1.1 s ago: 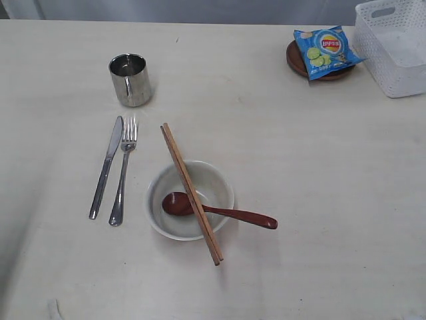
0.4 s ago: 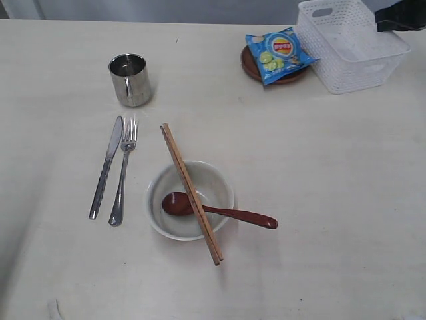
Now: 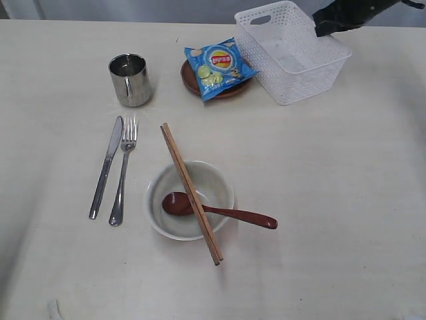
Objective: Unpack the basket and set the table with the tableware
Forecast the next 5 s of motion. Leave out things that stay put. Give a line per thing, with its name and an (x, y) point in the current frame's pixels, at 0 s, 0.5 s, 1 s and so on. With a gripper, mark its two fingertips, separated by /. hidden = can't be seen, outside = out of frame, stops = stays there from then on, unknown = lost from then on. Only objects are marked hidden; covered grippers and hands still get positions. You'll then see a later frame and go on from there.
white plastic basket: (292, 53) (317, 63) (308, 68) (301, 75) (299, 78) stops
blue chip bag: (218, 68) (206, 72) stops
brown wooden plate: (217, 76) (204, 79) stops
robot's right gripper: (313, 37)/(314, 37) (349, 47)/(350, 47) (335, 66)/(336, 67) (332, 67)/(334, 67) (331, 69)/(334, 69) outside outside outside outside outside outside

